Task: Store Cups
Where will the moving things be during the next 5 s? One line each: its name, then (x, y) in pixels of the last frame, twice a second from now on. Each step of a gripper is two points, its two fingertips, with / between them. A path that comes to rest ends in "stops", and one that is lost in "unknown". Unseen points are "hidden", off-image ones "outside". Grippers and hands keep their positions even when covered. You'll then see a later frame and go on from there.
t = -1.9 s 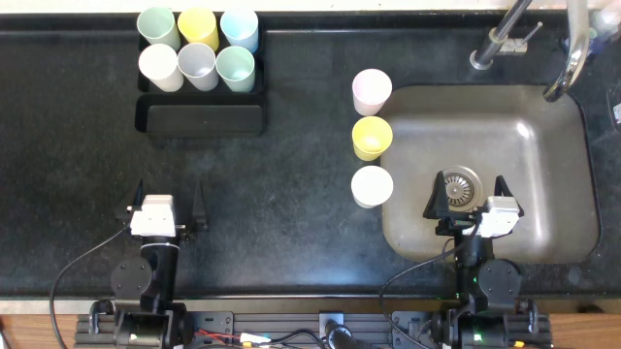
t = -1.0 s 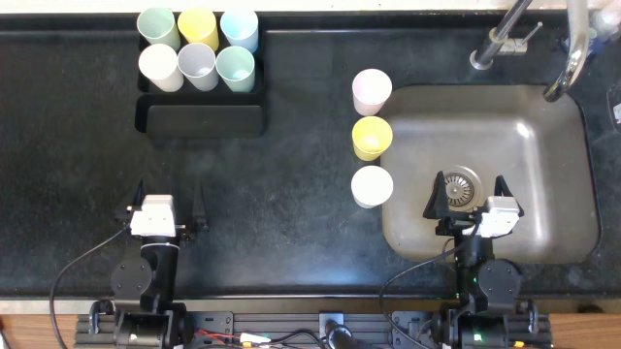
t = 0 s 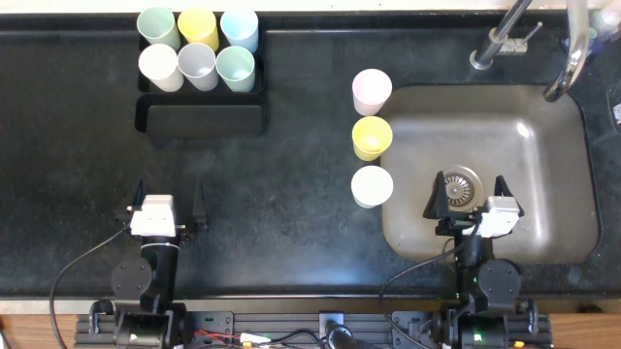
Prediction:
pink cup: (372, 92) (372, 92) (372, 92) (372, 92) (372, 92) (372, 92) (372, 92) (369, 91) (363, 87) (328, 84) (252, 90)
robot's left gripper: (143, 179)/(196, 181) (143, 179)/(196, 181) (146, 179)/(199, 182) (208, 77)/(251, 81) (335, 86)/(385, 87) (331, 94)/(377, 81) (323, 96)/(366, 77) (323, 101)/(365, 83) (347, 87)/(348, 86) (312, 73)/(312, 73) (142, 93)/(142, 92)

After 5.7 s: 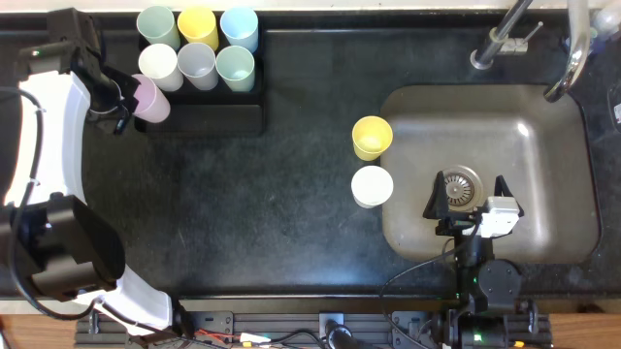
pink cup: (146, 99) (149, 100) (162, 104) stops
yellow cup: (372, 139) (372, 139) (372, 139) (372, 139) (372, 139) (372, 139) (372, 139) (372, 139) (372, 139) (365, 134) (316, 123)
robot's left gripper: (129, 114)/(130, 114) (133, 115)/(134, 114) (146, 118)/(147, 117) (145, 118)/(146, 117) (134, 135)/(154, 102) (120, 116)/(144, 70) (298, 85)/(346, 73) (332, 124)/(380, 116) (326, 142)/(371, 132) (346, 138)/(347, 138) (291, 106)/(291, 105)

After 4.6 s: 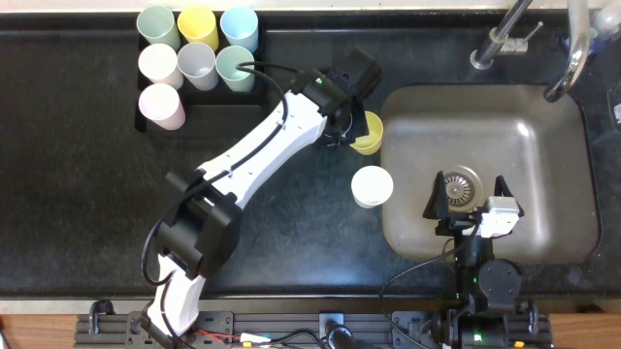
yellow cup: (364, 133) (304, 121) (245, 109) (197, 99) (200, 102) (201, 106) stops
robot's left gripper: (346, 136)/(347, 136) (254, 87)/(255, 87) (182, 100)/(183, 99) (182, 109)/(183, 108) (186, 115)/(187, 115) (173, 130)/(199, 100) (153, 135)/(186, 96) (111, 195)/(164, 175) (136, 168)/(192, 171) (148, 179)/(201, 182) (148, 179)/(201, 182)

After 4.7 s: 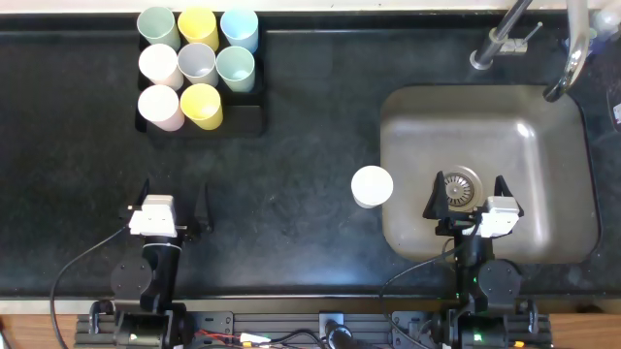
white cup: (372, 187) (372, 187) (372, 187) (372, 187) (372, 187) (372, 187) (365, 175) (349, 145) (321, 109) (253, 68) (240, 99)
robot's right gripper: (444, 175)/(499, 178) (444, 175)/(499, 178) (444, 175)/(499, 179) (439, 169)/(500, 166) (398, 194)/(447, 177) (382, 178)/(426, 157) (381, 184)/(420, 161) (393, 176)/(394, 176) (345, 79)/(345, 79) (276, 73)/(277, 73) (262, 91)/(262, 90)

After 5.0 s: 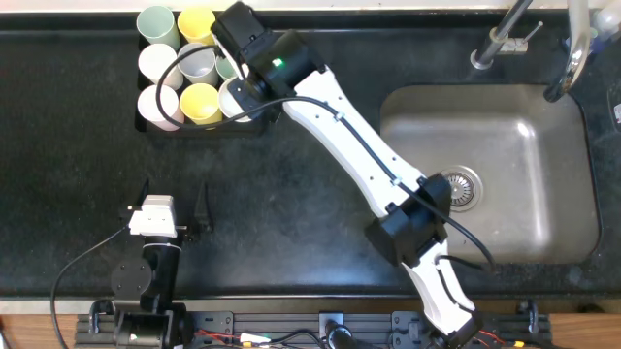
white cup: (240, 99) (241, 102) (242, 114) (243, 114) (244, 108) stops
robot's right gripper: (262, 91)/(262, 90) (262, 93)/(262, 93) (262, 105)/(262, 105) (263, 106)/(263, 106) (252, 117)/(274, 95) (248, 113)/(282, 80) (297, 39)/(351, 14) (459, 111)/(526, 119) (474, 149)/(533, 164) (459, 167)/(511, 182) (471, 173)/(509, 185)

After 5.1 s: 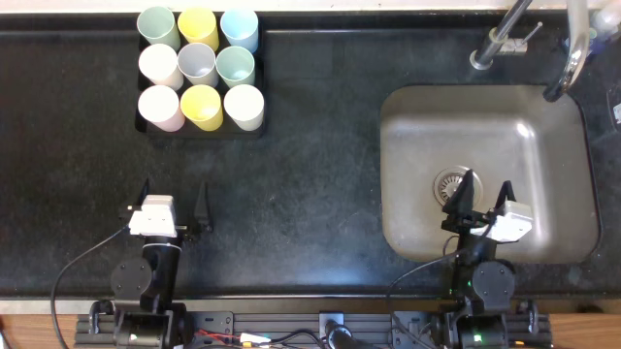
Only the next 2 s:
robot's right gripper: (472, 174)/(507, 184) (431, 176)/(484, 176) stops

